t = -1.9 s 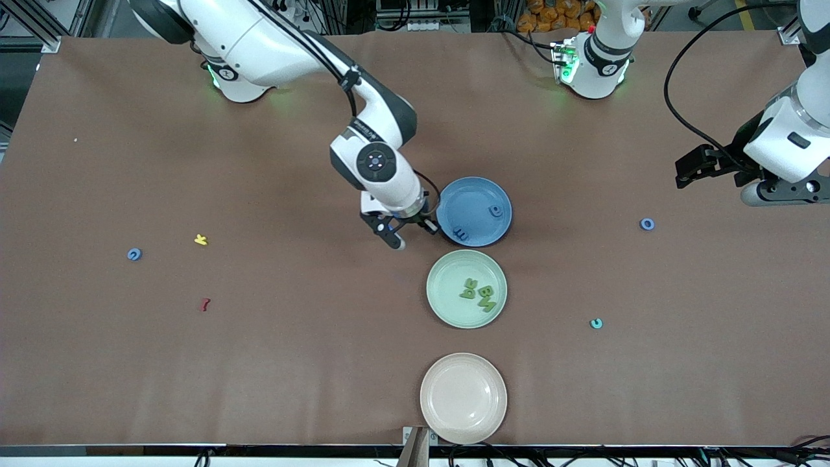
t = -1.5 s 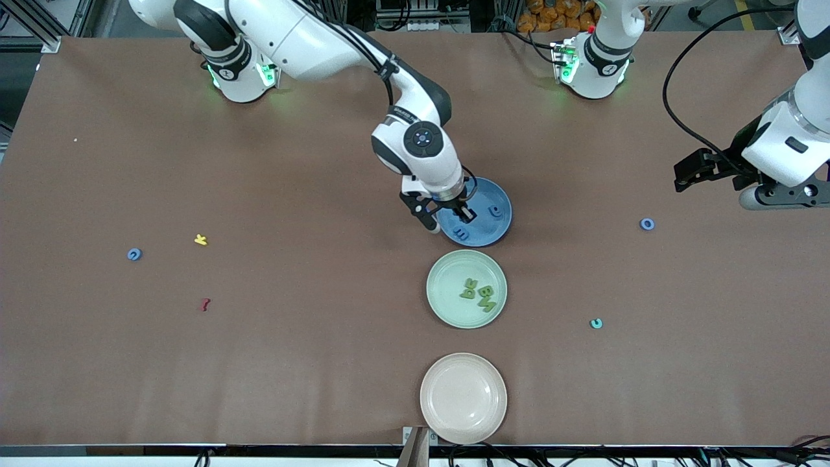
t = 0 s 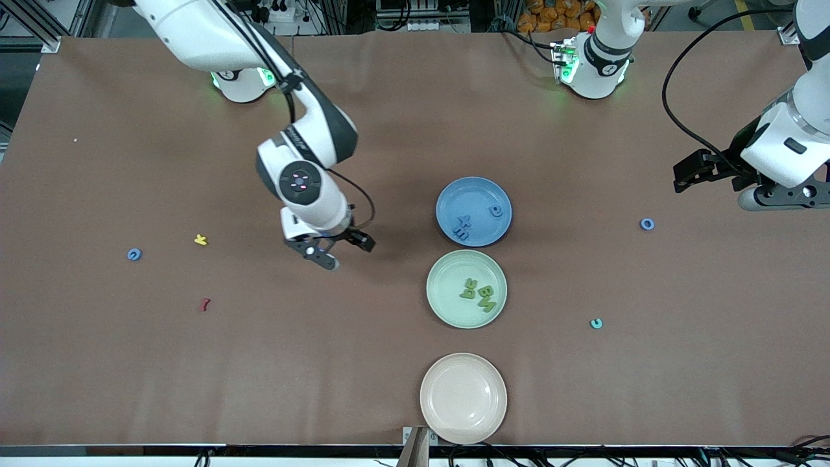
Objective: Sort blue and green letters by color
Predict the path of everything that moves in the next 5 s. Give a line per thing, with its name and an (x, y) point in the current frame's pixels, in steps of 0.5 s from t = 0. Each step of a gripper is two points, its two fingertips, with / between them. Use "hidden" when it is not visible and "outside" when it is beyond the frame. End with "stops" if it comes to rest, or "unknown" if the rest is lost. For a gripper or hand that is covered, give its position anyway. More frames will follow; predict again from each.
robot's right gripper: (332, 229)/(362, 246) (243, 242)/(277, 254) (179, 250)/(212, 261) (140, 249)/(170, 262) (121, 257)/(154, 258) (118, 256)/(151, 255) (118, 253)/(150, 253) (127, 254)/(140, 254) (132, 255)/(144, 255) (190, 261)/(202, 263) (287, 245)/(298, 251)

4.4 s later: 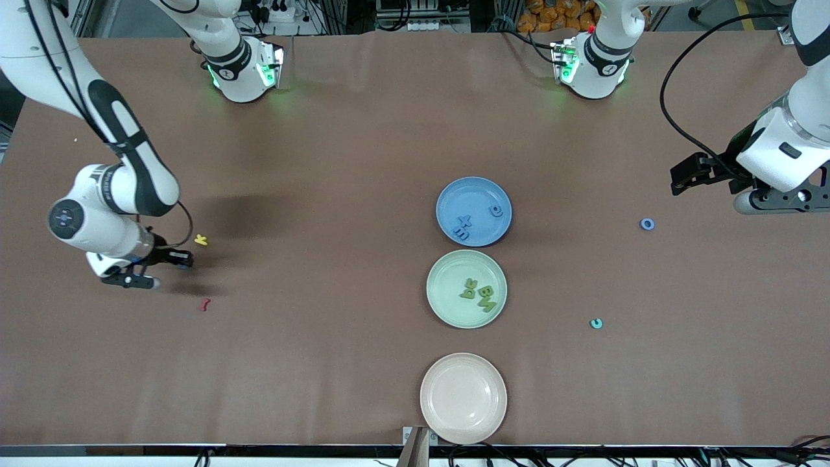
robot's right gripper: (177, 261)/(189, 263) (270, 249)/(281, 255) (358, 227)/(367, 236) (420, 213)/(426, 224) (452, 203)/(458, 217) (435, 202)/(449, 232) (354, 242)/(377, 268) (248, 265)/(278, 284) (205, 261)/(238, 273) (195, 238)/(230, 248) (177, 209)/(218, 218)

